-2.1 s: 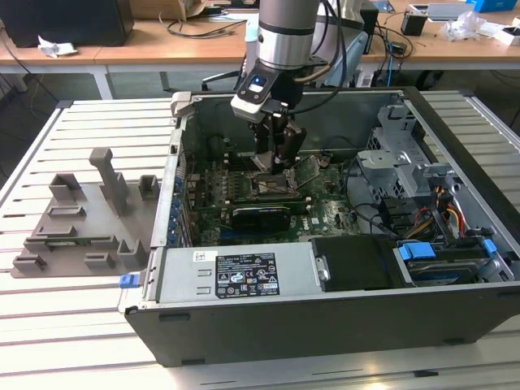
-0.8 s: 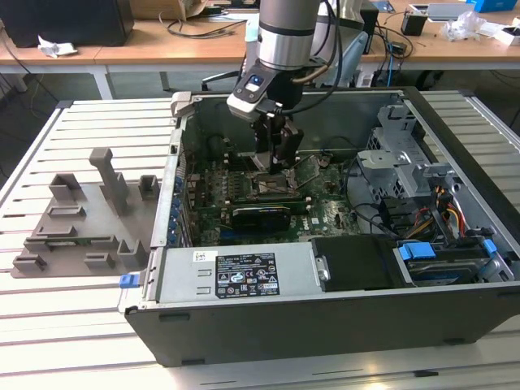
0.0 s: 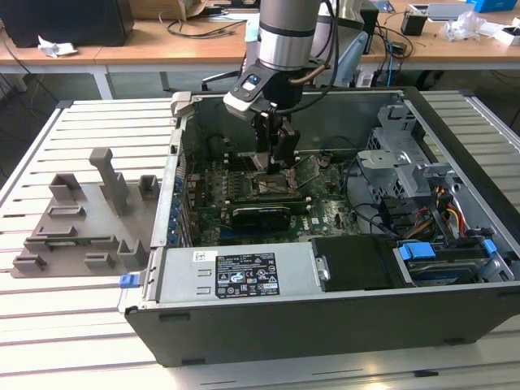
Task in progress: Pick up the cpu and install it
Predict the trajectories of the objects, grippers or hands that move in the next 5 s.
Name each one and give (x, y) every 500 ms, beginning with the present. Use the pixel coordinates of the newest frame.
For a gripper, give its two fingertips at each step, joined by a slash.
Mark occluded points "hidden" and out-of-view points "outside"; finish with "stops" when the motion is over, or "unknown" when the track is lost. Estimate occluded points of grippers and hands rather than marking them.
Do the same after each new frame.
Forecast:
gripper: (272, 175)/(263, 160) (271, 175)/(263, 159) (271, 175)/(263, 159) (270, 175)/(263, 159) (269, 175)/(264, 159) (268, 174)/(264, 158) (266, 174)/(265, 158) (266, 174)/(265, 158) (271, 174)/(269, 158) (276, 174)/(274, 158) (276, 174)/(274, 158)

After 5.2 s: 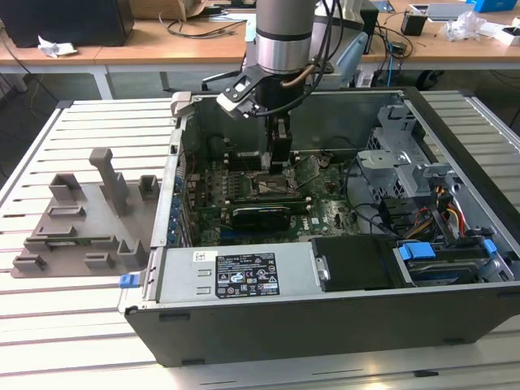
square silver CPU: (274, 161) (274, 165) (274, 168) (274, 170) (273, 174) (272, 177) stops
gripper: (276, 175)/(274, 159) (275, 179)/(274, 163) (275, 182)/(273, 166) (274, 183)/(272, 168) (273, 186)/(271, 171) (273, 190)/(271, 175) (273, 193)/(271, 177) stops

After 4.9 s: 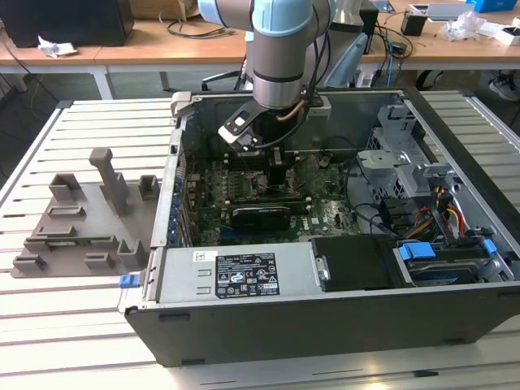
gripper: (273, 195)/(271, 177) (273, 195)/(271, 176) (273, 194)/(271, 177) (273, 193)/(271, 178) (272, 192)/(271, 177) (273, 193)/(272, 177) (273, 193)/(272, 178) (273, 193)/(272, 178) (273, 194)/(272, 177) (273, 192)/(272, 174) (274, 184)/(272, 167)

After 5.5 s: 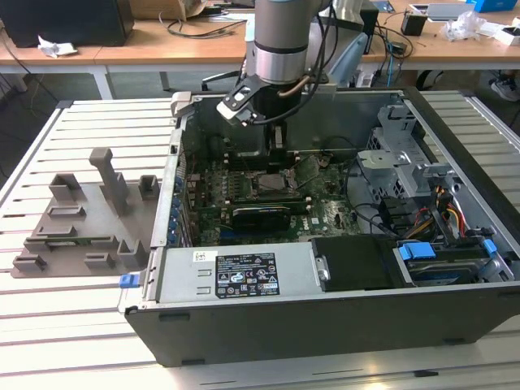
gripper: (273, 175)/(273, 167) (273, 163)/(273, 163) (274, 160)/(274, 159) (274, 156)/(274, 156) (274, 151)/(274, 151) (274, 144)/(274, 144) stops

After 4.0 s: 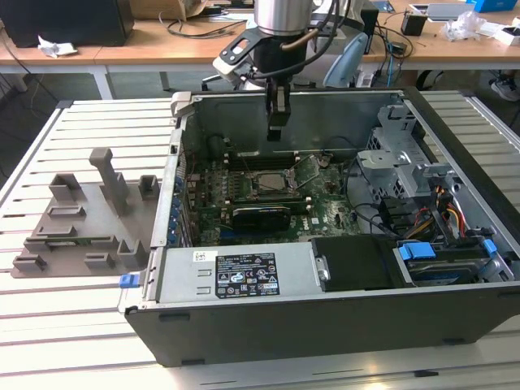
gripper: (274, 143)/(274, 143) (274, 142)/(274, 141) (277, 142)/(277, 142) (286, 142)/(286, 142) (297, 146)/(297, 145) (310, 151)/(310, 151) (317, 151)/(317, 150) (321, 150)/(321, 150) (323, 150)/(323, 150) (326, 150)/(326, 150) (330, 152)/(329, 152)

